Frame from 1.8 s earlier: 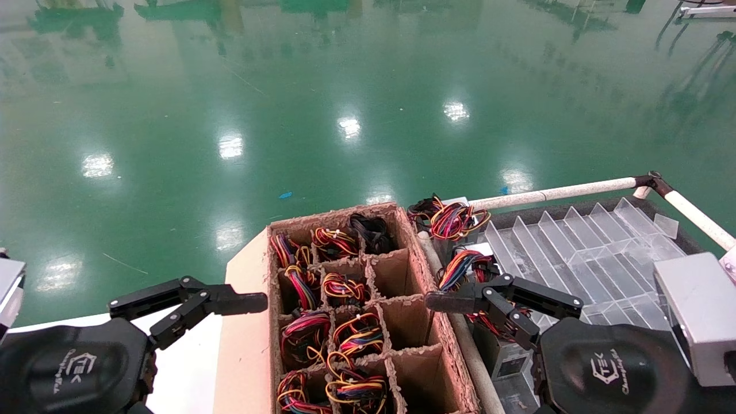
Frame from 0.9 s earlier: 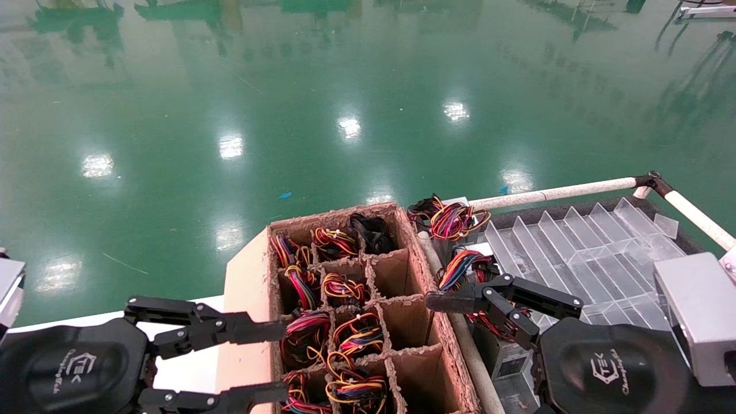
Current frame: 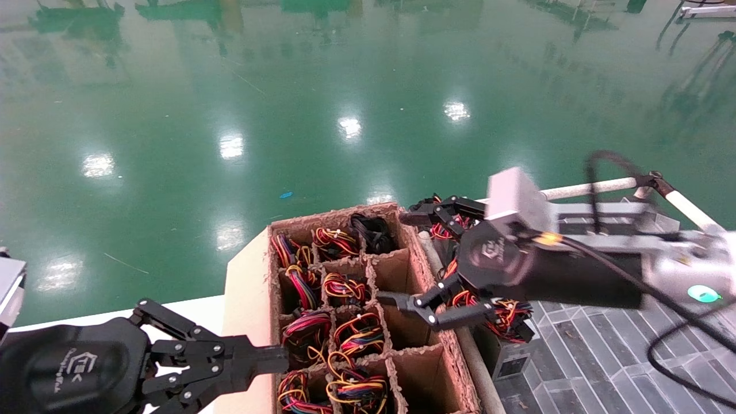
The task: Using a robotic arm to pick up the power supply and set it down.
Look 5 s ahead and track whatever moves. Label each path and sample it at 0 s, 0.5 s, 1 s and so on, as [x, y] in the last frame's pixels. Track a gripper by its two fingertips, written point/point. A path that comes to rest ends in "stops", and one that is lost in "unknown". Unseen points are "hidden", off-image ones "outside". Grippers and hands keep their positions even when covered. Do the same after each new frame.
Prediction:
grey power supply with black cables: [375, 248] [375, 248] [375, 248] [375, 248] [375, 248] [375, 248] [377, 237] [407, 217] [478, 184] [549, 152] [600, 235]
robot's left gripper: [286, 360]/[286, 353] [286, 360]/[286, 353] [286, 360]/[286, 353] [286, 365]/[286, 349] [281, 390]/[281, 328] outside/[271, 309] outside/[264, 301] stops
robot's right gripper: [387, 299]/[400, 239] [371, 271]/[382, 224] [362, 259]/[373, 217] [363, 253]/[374, 217] [365, 250]/[372, 227] [365, 239]/[368, 231] [367, 213]/[368, 210] [370, 156]/[372, 153] [434, 56]/[437, 52] [574, 27]/[578, 22] [670, 102]/[674, 97]

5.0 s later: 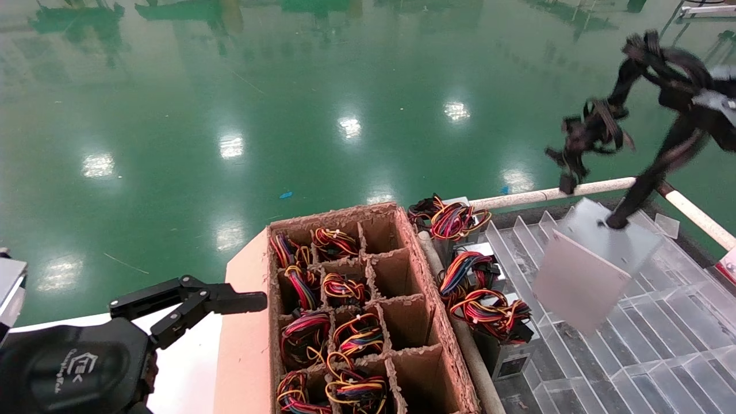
grey power supply with black cables: [600, 235] [647, 282] [631, 329] [608, 351] [578, 353] [548, 356] [540, 365] [541, 375] [551, 385] [558, 391] [558, 392]
robot's right gripper: [670, 102]/[674, 97] [698, 185]/[701, 182] [681, 249]/[683, 246] [645, 279]/[648, 276] [596, 291]/[598, 288] [569, 298]/[571, 296] [564, 311]/[566, 308] [567, 324]/[569, 322] [588, 342]/[590, 339] [587, 358]/[589, 355] [579, 366]/[582, 362]

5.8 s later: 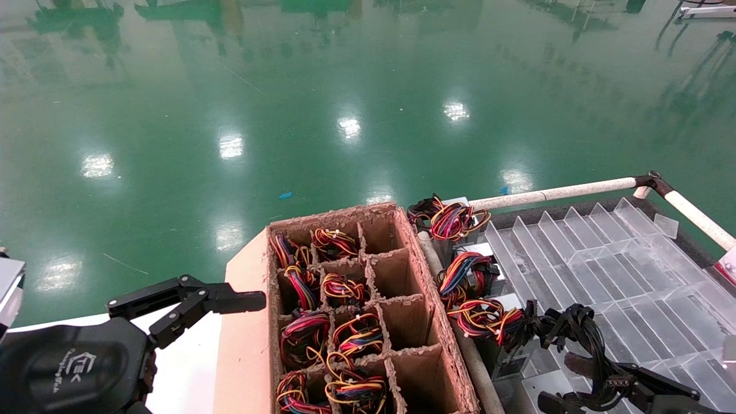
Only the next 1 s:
robot's right gripper: [547, 400]/[562, 374] outside/[617, 378] [620, 361]/[648, 320]

